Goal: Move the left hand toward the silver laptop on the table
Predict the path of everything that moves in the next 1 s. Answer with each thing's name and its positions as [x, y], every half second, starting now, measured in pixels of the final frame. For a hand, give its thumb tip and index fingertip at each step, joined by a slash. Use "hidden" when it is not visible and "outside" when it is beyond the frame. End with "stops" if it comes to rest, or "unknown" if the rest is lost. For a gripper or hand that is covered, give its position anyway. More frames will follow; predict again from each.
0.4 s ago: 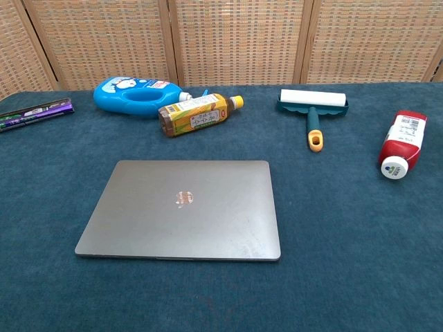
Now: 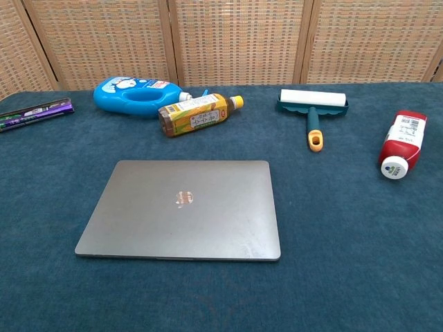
left robot hand: outside [49, 172]/[93, 128] [137, 194]/[178, 177]

